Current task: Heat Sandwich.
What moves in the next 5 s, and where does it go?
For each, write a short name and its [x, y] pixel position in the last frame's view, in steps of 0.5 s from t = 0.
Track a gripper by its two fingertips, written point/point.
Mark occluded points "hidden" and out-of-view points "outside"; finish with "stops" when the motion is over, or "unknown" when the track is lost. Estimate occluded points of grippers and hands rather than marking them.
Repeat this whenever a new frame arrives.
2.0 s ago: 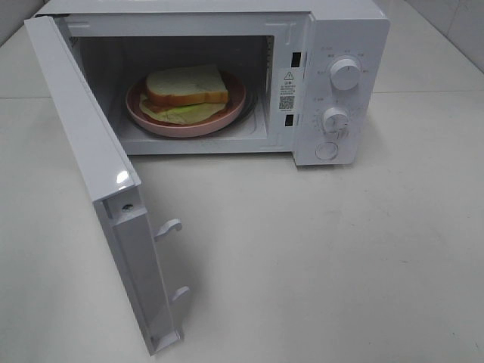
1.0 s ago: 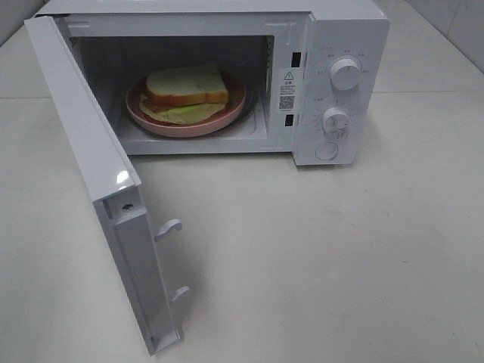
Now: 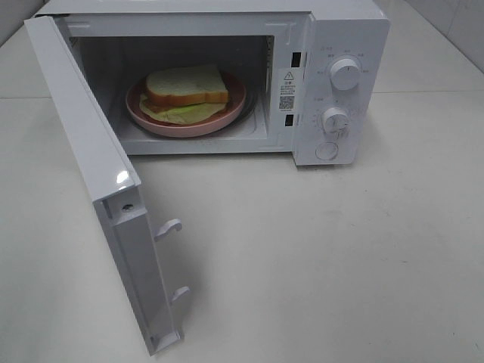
white microwave door: [101, 174] [101, 174] [101, 174] [101, 174] [101, 174] [101, 174] [101, 174] [101, 174] [137, 155] [171, 124] [179, 103]
left gripper: outside outside outside outside outside outside [9, 168]/[13, 180] [47, 147]/[51, 157] [85, 125]/[89, 134] [110, 94]/[114, 102] [148, 76]/[153, 83]

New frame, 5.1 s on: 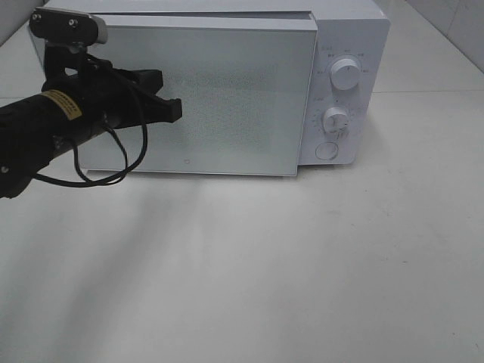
left gripper: [157, 73]/[162, 79] [193, 75]/[199, 80] [230, 77]/[237, 81] [247, 80]/[254, 84] [250, 83]/[257, 87] [235, 85]/[242, 90] [233, 128]/[240, 134] [218, 168]/[225, 177] outside outside outside

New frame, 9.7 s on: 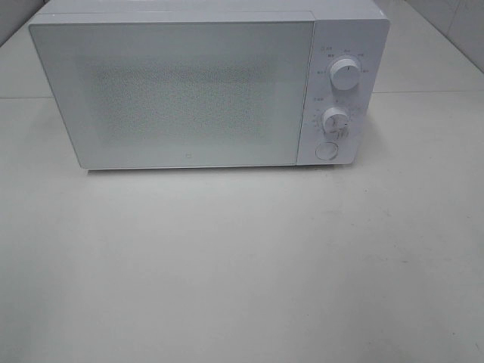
right gripper: outside outside [464, 94]/[466, 80] [445, 91]/[449, 77] [411, 99]/[416, 88] [373, 118]/[379, 109] [347, 135]/[362, 132] [340, 147]/[371, 153] [328, 140]/[364, 144] [316, 133]/[358, 135] [308, 127]/[352, 127]

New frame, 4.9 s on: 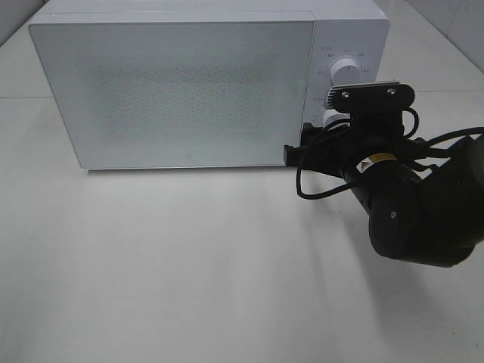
right gripper: [307, 128]/[352, 128] [312, 123]/[352, 124] [317, 119]/[351, 119] [324, 119]/[345, 119] [325, 119]/[344, 119] [327, 117]/[343, 122] [328, 115]/[343, 125] [332, 113]/[338, 129] [338, 110]/[334, 132] [340, 105]/[331, 141] [341, 100]/[329, 152]

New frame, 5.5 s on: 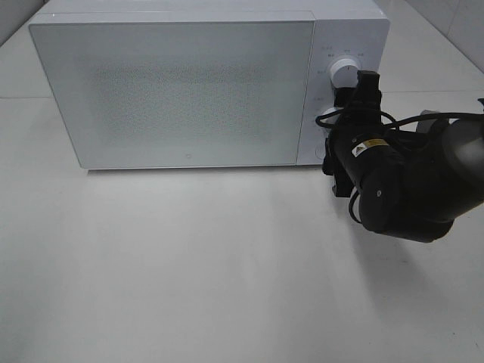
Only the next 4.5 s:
right gripper: [342, 95]/[327, 163] [341, 111]/[336, 170] [338, 122]/[331, 165] [334, 132]/[324, 158] [352, 158]/[349, 180] [370, 185]/[375, 203] [398, 200]/[407, 216] outside outside outside

